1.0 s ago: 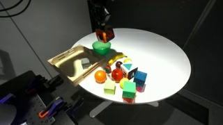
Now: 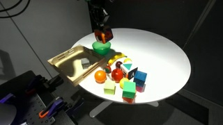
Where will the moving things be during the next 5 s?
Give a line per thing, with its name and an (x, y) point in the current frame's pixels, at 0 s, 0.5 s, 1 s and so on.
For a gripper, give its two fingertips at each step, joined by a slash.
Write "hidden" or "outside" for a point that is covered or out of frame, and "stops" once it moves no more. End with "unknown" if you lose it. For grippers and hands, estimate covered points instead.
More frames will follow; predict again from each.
orange multicolored soft cube: (104, 35) (98, 33) (92, 31) (87, 32) (83, 33) (79, 35) (76, 36) (75, 38) (74, 39) (72, 42) (73, 47)
gripper: (101, 31)/(101, 30) (95, 28)/(95, 28) (90, 27)/(90, 27) (85, 28)/(85, 28) (79, 29)/(79, 29) (74, 31)/(74, 31) (72, 33)/(72, 33) (72, 33)/(72, 33) (69, 35)/(69, 35) (70, 38)/(69, 38) (71, 43)/(70, 43)

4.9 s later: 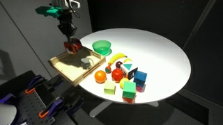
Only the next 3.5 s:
orange multicolored soft cube: (73, 46) (74, 49) (75, 51) (77, 52) (76, 53) stops
gripper: (71, 42)/(70, 42) (71, 45)/(71, 45) (72, 47)/(72, 47) (75, 47)/(70, 46) (78, 45)/(68, 42) (78, 44)/(68, 42) (79, 35)/(69, 33) (77, 25)/(67, 24)

